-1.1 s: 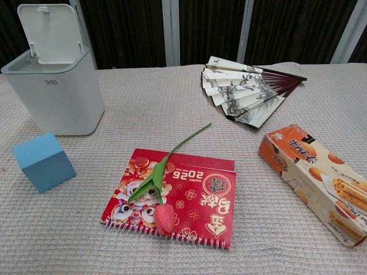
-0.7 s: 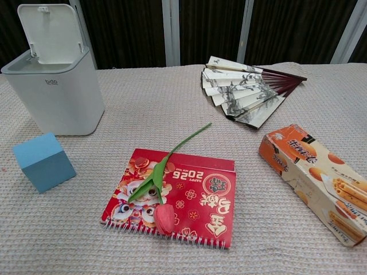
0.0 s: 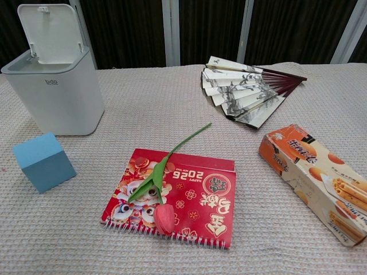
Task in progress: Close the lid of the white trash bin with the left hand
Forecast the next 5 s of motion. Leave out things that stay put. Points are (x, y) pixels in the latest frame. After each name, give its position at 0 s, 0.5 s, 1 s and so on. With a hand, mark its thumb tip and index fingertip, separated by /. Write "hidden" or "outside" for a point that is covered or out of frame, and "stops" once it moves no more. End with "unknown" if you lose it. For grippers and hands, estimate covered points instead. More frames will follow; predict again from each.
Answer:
white trash bin lid: (52, 34) (52, 34) (52, 34) (52, 34) (51, 34) (49, 35) (44, 43) (42, 56) (45, 59) stops
left black robot hand: outside outside (1, 9)/(9, 3) (11, 8)/(23, 5) (17, 12)/(26, 13) (19, 9)/(12, 15) (27, 24)/(5, 36) (33, 52)/(4, 52) (39, 60)/(7, 63) (39, 64)/(5, 68) (39, 38)/(5, 59)

